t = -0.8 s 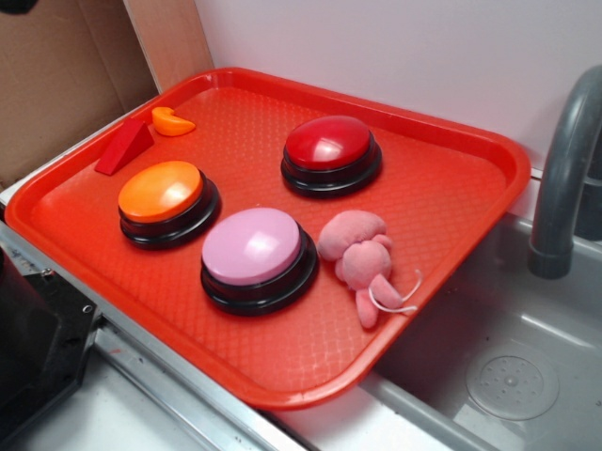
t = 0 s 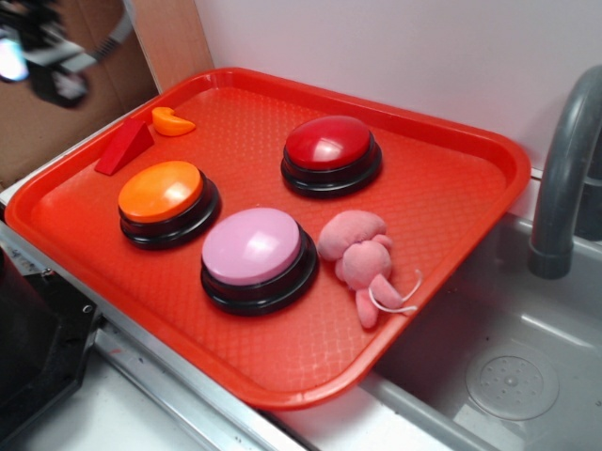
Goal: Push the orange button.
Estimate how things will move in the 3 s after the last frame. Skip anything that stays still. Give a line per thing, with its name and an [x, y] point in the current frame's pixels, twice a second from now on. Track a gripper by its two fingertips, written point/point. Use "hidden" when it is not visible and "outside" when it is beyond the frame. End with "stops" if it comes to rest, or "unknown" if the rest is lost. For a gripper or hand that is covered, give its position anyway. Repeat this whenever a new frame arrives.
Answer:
robot's right gripper: [41, 91]/[85, 114] [167, 183]/[209, 215] [157, 179]/[194, 209] [102, 110]/[150, 132] [91, 95]/[140, 121] [90, 79]/[142, 103] [80, 70]/[133, 93]

